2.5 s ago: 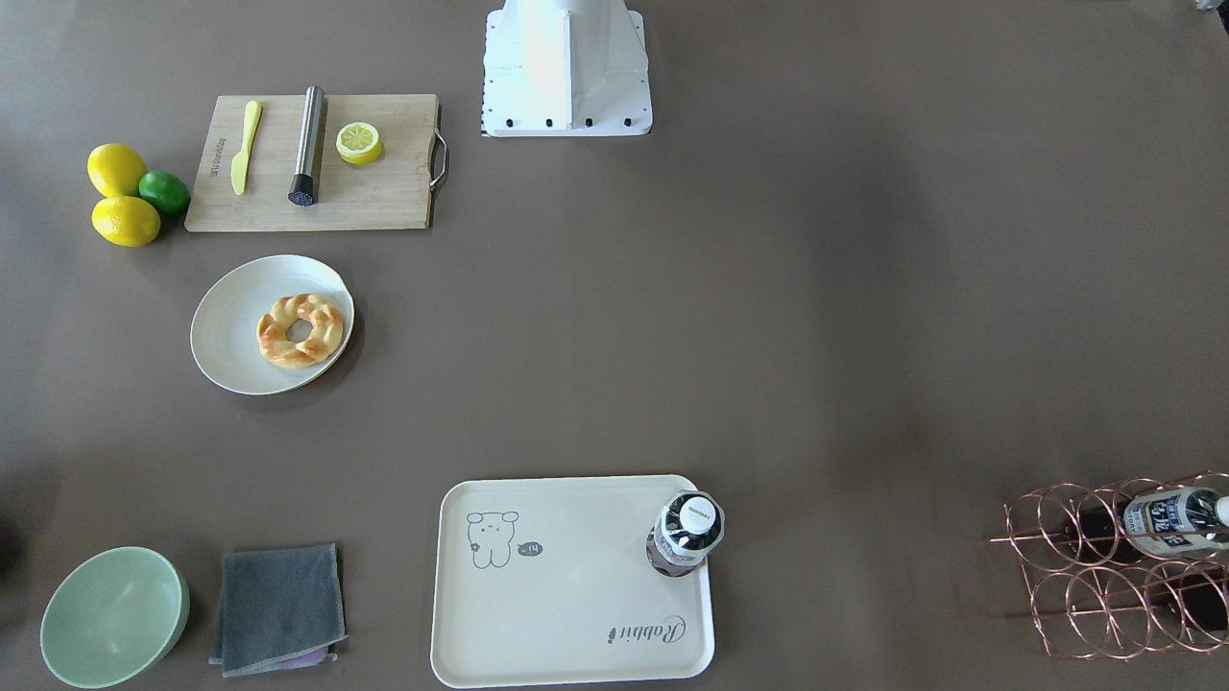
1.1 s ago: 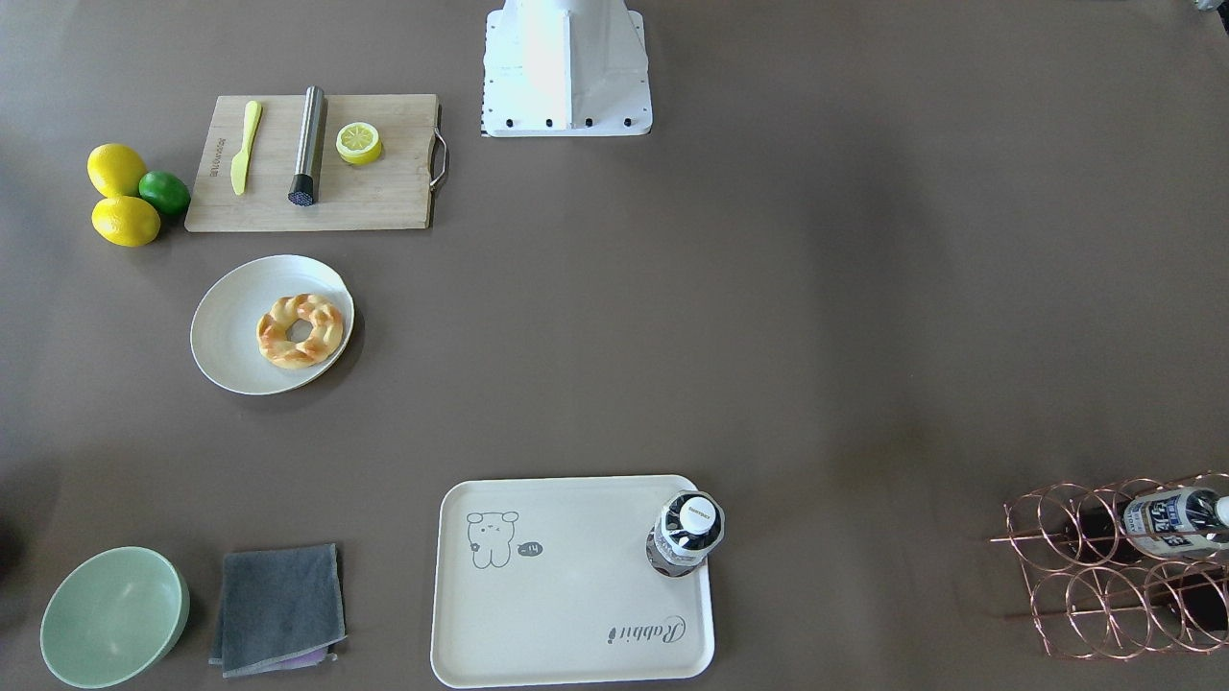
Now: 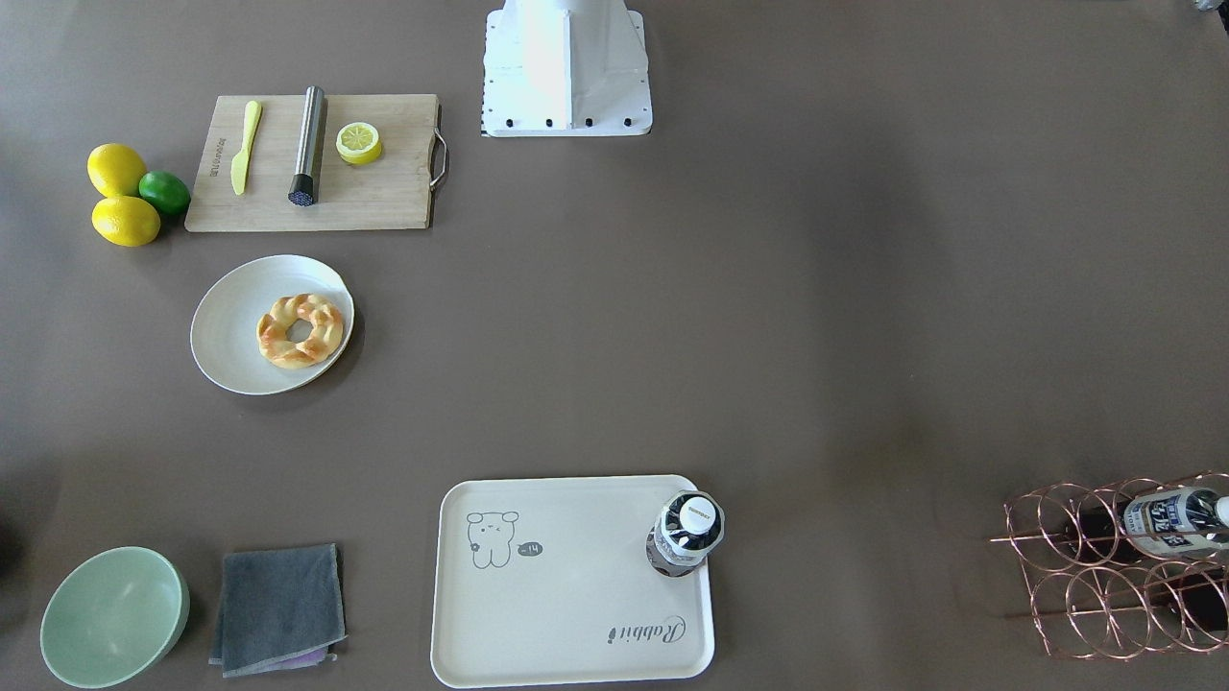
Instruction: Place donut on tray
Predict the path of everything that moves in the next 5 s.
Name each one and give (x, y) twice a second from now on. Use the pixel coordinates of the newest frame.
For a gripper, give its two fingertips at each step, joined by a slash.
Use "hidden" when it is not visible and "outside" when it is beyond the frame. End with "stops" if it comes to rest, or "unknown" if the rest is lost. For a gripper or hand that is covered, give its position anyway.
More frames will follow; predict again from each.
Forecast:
black robot gripper: outside outside outside outside outside outside outside (105, 375)/(89, 364) (162, 351)/(143, 343) (219, 328)/(198, 322) (214, 325)/(198, 321)

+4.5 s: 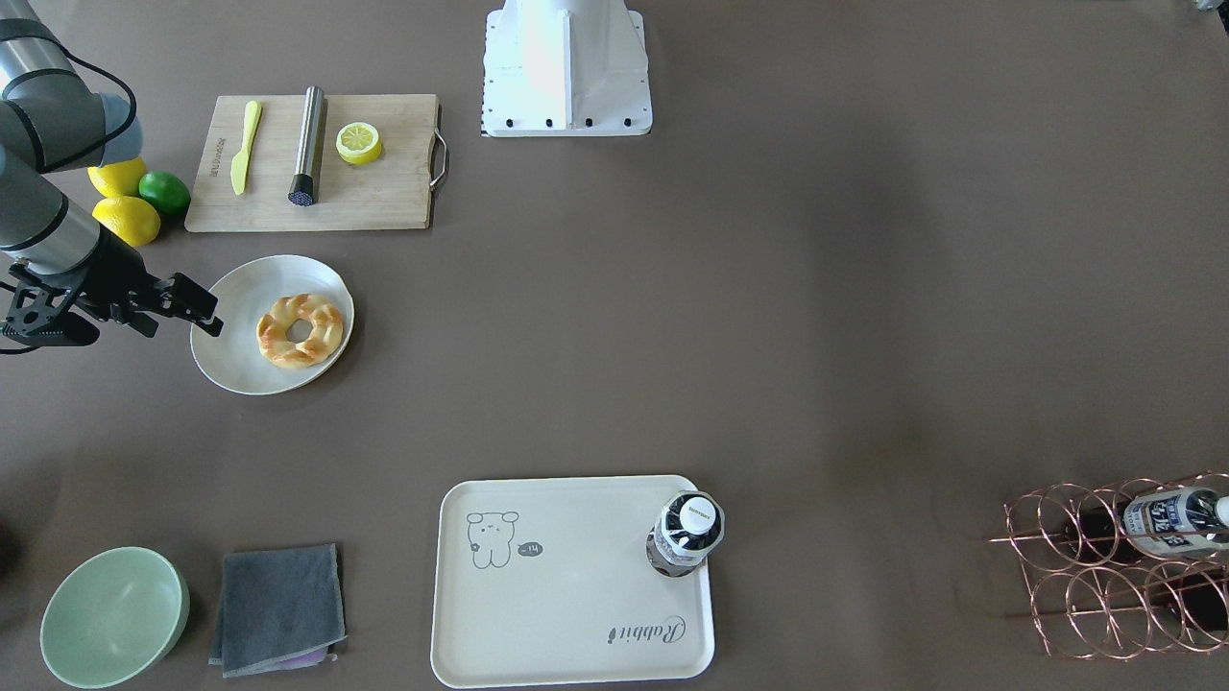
white plate: (273, 324) (274, 325) (275, 326) (275, 327) (256, 334) (331, 394) (434, 470) (536, 546) (546, 567) (540, 580) (543, 578)
golden twisted donut: (300, 330) (301, 332) (303, 334) (303, 337) (283, 345) (358, 406) (460, 482) (563, 557) (571, 580) (563, 593) (561, 599)
black robot gripper: (219, 328)/(198, 322) (214, 325)/(198, 321) (210, 322)/(199, 320) (204, 319)/(198, 319) (182, 327)/(174, 325) (257, 379)/(250, 376) (362, 446)/(356, 442) (467, 513)/(461, 507) (478, 532)/(473, 525) (474, 543)/(469, 535) (493, 542)/(474, 525)

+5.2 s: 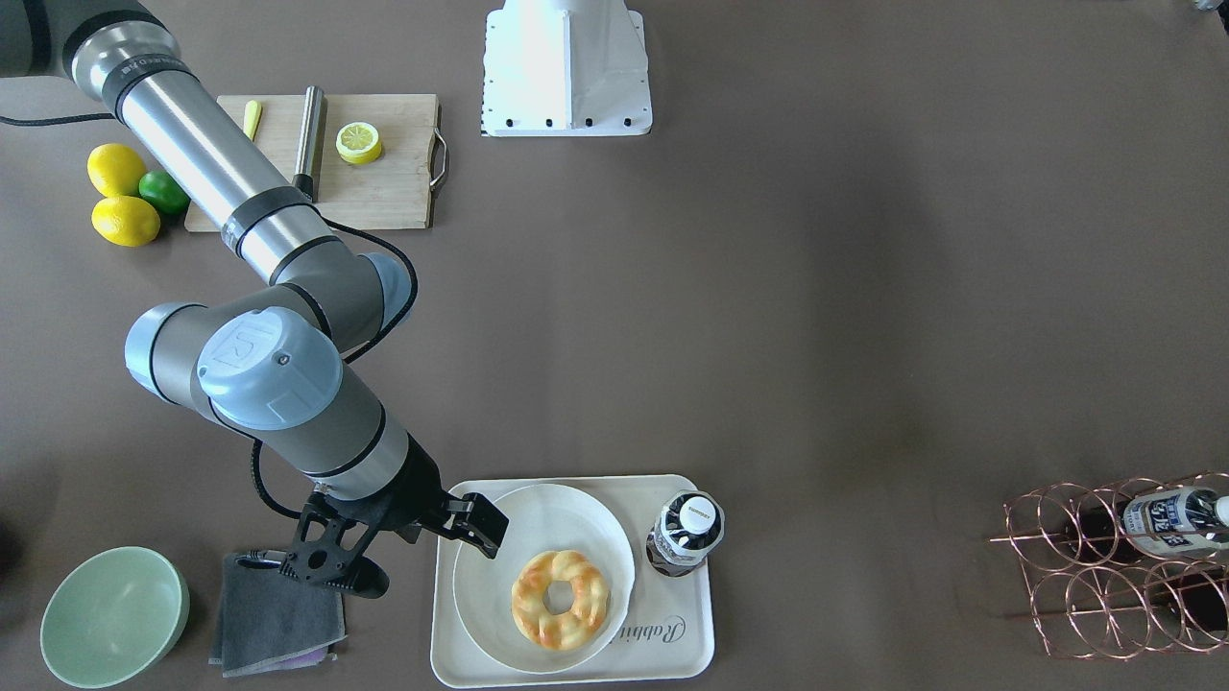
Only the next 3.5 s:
black robot gripper: (499, 541)/(476, 522) (341, 471)/(326, 454) (183, 401)/(176, 385) outside outside outside outside outside

